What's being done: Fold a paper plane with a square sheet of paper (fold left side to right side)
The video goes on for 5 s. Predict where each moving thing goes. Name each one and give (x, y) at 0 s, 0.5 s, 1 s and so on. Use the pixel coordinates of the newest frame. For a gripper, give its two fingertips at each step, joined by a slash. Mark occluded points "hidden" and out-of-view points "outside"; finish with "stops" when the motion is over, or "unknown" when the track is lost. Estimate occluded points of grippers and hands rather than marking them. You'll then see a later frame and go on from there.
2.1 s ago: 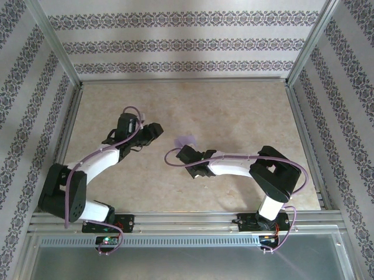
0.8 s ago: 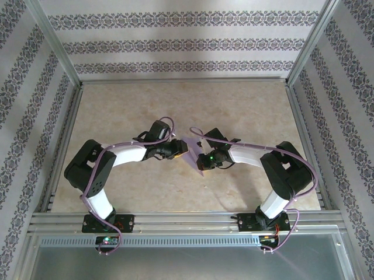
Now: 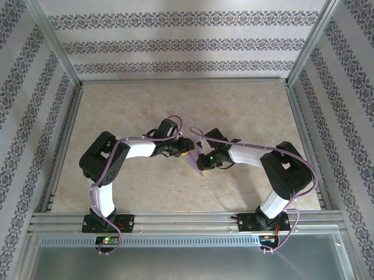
robot's right gripper: (199, 167)/(199, 167) (198, 167)/(199, 167) (195, 165)/(199, 164) (197, 152)/(202, 153) (195, 155)/(199, 156) (196, 155)/(197, 156) (197, 155)/(198, 155) (198, 155)/(198, 155) (196, 154)/(199, 155) (197, 160)/(200, 160) (197, 162)/(198, 162)

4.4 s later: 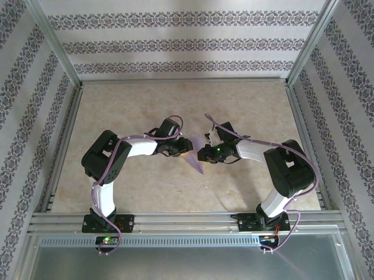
robot's right gripper: (197, 159)/(200, 160) (197, 161)/(199, 162) (196, 162)/(198, 163) (195, 156)/(200, 157) (196, 156)/(197, 156) (199, 155)/(199, 155) (200, 158)/(200, 158) (200, 158)/(200, 158) (198, 155)/(202, 157) (197, 170)/(202, 171) (198, 172)/(201, 172)

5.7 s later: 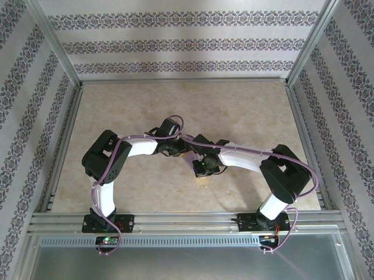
robot's left gripper: (188, 152)/(192, 150) (188, 152)/(192, 150) (188, 152)/(192, 150) (188, 152)/(192, 150) (188, 152)/(192, 150) (188, 152)/(192, 150) (188, 152)/(192, 150) (188, 152)/(192, 150) (187, 151)/(194, 148) (191, 143)/(193, 143) (196, 147)/(196, 147)
robot's right gripper: (199, 174)/(200, 174) (198, 175)/(199, 175) (197, 160)/(204, 160) (196, 154)/(201, 155) (196, 154)/(197, 154) (198, 155)/(199, 155) stops

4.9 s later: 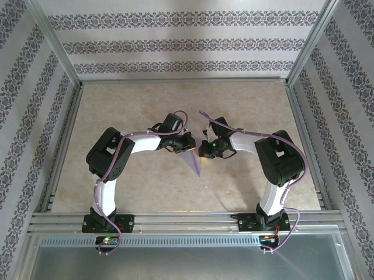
robot's right gripper: (199, 156)/(200, 156) (199, 156)/(200, 156) (199, 156)/(200, 156) (201, 148)/(204, 148) (195, 157)/(196, 157) (194, 168)/(195, 168) (195, 168)/(196, 168) (196, 169)/(196, 169) stops

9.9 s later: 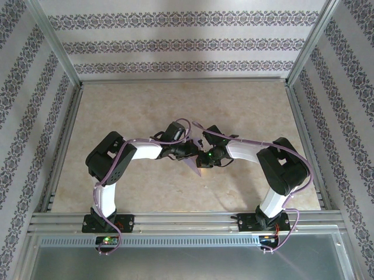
robot's left gripper: (198, 154)/(199, 153) (197, 154)/(197, 154) (192, 149)/(193, 149) (185, 136)/(186, 135) (176, 131)/(176, 130) (191, 145)/(192, 145) stops
robot's right gripper: (198, 167)/(199, 167) (199, 167)/(199, 167) (199, 167)/(199, 167) (198, 167)/(199, 167) (199, 167)/(199, 167) (199, 166)/(199, 166) (200, 166)/(200, 166) (197, 157)/(198, 157) (190, 155)/(191, 155) (191, 158)/(191, 158) (191, 160)/(192, 160)

